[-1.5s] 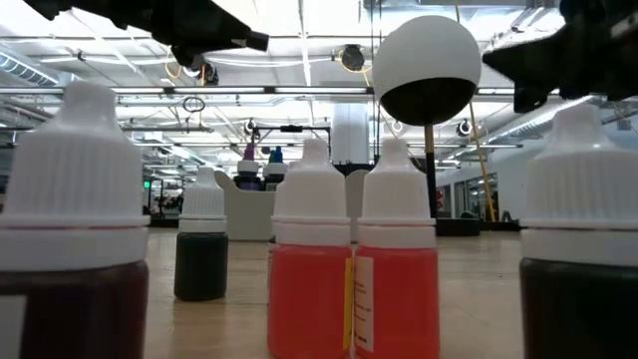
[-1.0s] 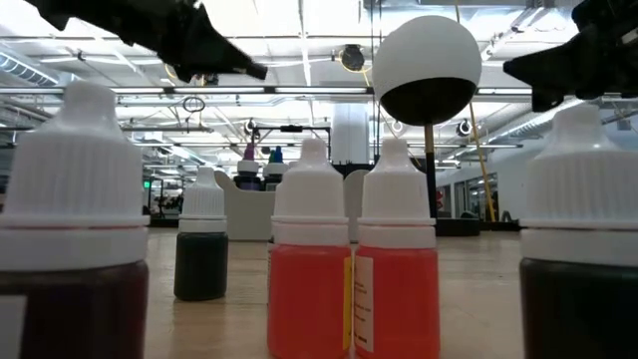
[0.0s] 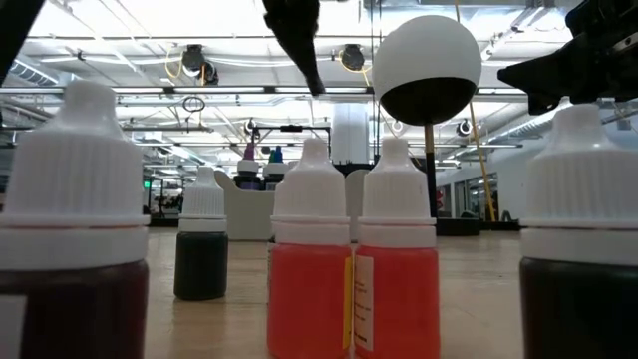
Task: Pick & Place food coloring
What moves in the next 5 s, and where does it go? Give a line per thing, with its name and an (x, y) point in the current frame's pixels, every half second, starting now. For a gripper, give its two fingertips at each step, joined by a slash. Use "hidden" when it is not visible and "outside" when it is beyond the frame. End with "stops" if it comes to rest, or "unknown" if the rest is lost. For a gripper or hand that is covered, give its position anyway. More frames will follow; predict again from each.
dark blue food coloring bottle: (312, 77) (313, 102) (313, 127) hidden hidden hidden hidden hidden hidden hidden hidden
robot's left gripper: (316, 84)/(316, 83) (320, 135)/(318, 134) (314, 135)/(312, 135) (320, 173)/(317, 174) (322, 205)/(319, 206) (325, 210)/(321, 212) (325, 225)/(322, 227) (322, 224)/(315, 227) (325, 191)/(310, 193) (299, 55)/(292, 47) outside

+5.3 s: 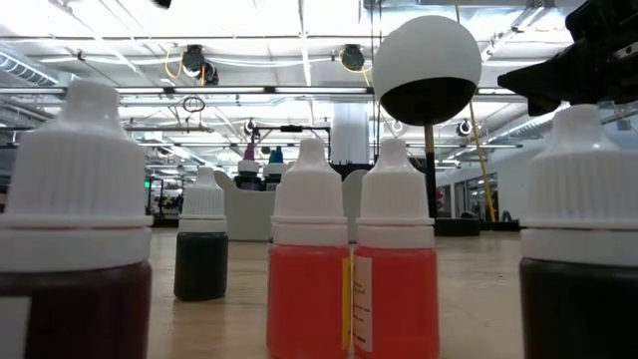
robot's left gripper: outside (172, 27)/(171, 26) (168, 41)/(167, 40) (169, 37)/(165, 33) (169, 38)/(165, 35) (169, 42)/(165, 38) (168, 47)/(164, 43) (167, 55)/(163, 51) (166, 61)/(162, 58) stops
robot's right gripper: (498, 84)/(498, 84) (498, 94)/(498, 94) (498, 104)/(498, 104) (466, 42)/(466, 42) (349, 7)/(349, 7) outside (196, 68)/(197, 70) (181, 55)/(198, 82) (161, 37)/(183, 69) (164, 103)/(186, 126) (187, 155)/(207, 172)

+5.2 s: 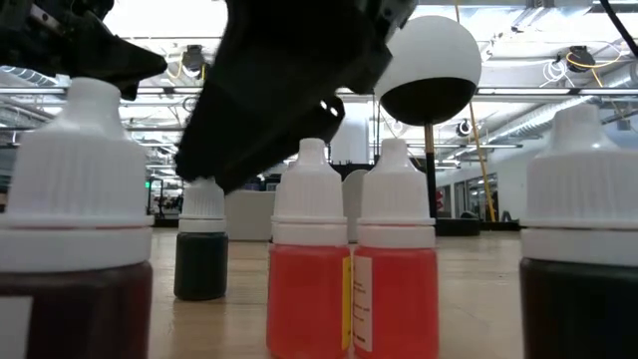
dark green food coloring bottle: (202, 237) (202, 237) (202, 235) (219, 136) (232, 57) hidden (427, 57) (382, 80) (331, 127) hidden hidden
robot's left gripper: (168, 63)/(164, 60) (168, 65)/(164, 62) (168, 66)/(164, 63) (168, 66)/(164, 63) (169, 70)/(166, 67) (169, 77)/(166, 74) (168, 82)/(165, 80) (169, 77)/(166, 75) stops
robot's right gripper: (187, 172)/(206, 187) (190, 192)/(208, 204) (194, 207)/(203, 212) (191, 183)/(197, 188) (259, 10)/(261, 18) outside (424, 48)/(423, 52) (385, 62)/(385, 66) (323, 121)/(324, 122) (319, 166)/(320, 166) (315, 174)/(316, 174)

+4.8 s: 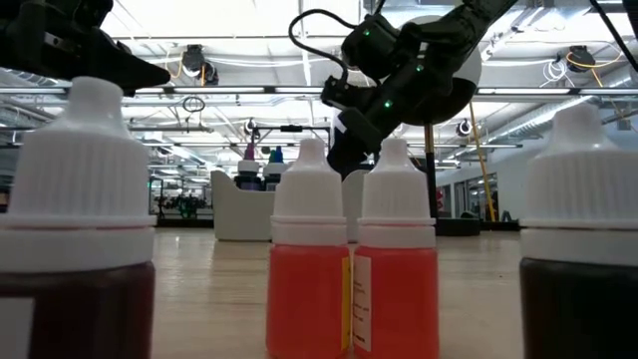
robot's right gripper: (317, 177)/(318, 177) (319, 176)/(319, 176) (315, 181)/(316, 181) (316, 197)/(317, 196) (318, 203)/(319, 202) (313, 200)/(316, 199) (306, 161)/(309, 161) (304, 36)/(304, 39) outside/(338, 2) outside (384, 37)/(384, 37)

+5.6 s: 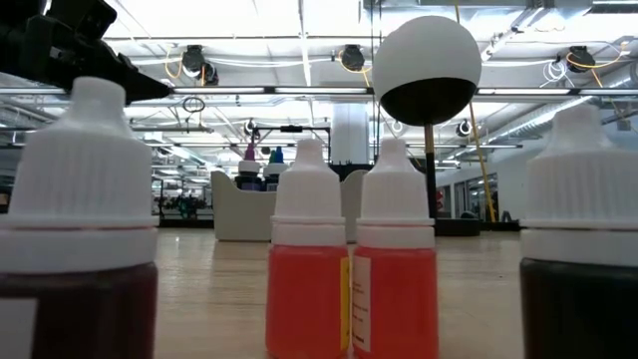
dark bottle with red label: (590, 265) (590, 265) (590, 265) (590, 265) (590, 265) (590, 265) (590, 265) (590, 265) (590, 265) (610, 254) (555, 144)
robot's right gripper: outside outside outside/(501, 60) outside/(507, 21) outside/(455, 47) outside/(406, 64) (624, 95)/(432, 136) (551, 145)/(416, 167) (608, 160)/(457, 183) (549, 171)/(486, 180) outside/(504, 24)

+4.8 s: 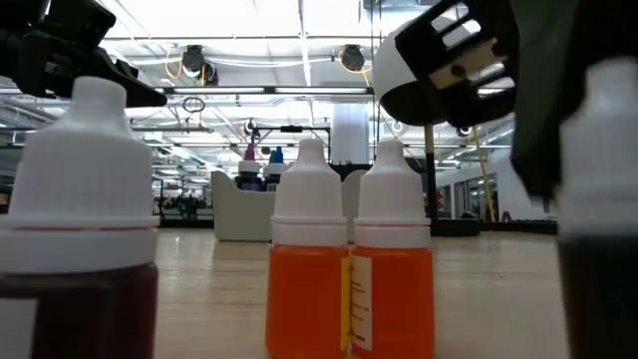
dark bottle with red label: (624, 237) (453, 3) (372, 52) (354, 116) (347, 128) (323, 112) hidden hidden hidden hidden hidden
robot's right gripper: (563, 125)/(506, 140) outside (352, 29)/(352, 32) (343, 101)/(343, 104) (344, 116)/(343, 118) (319, 107)/(321, 108) (323, 180)/(325, 180) (322, 191)/(324, 191) (319, 179)/(320, 179) (306, 175)/(308, 175) (297, 204)/(299, 204)

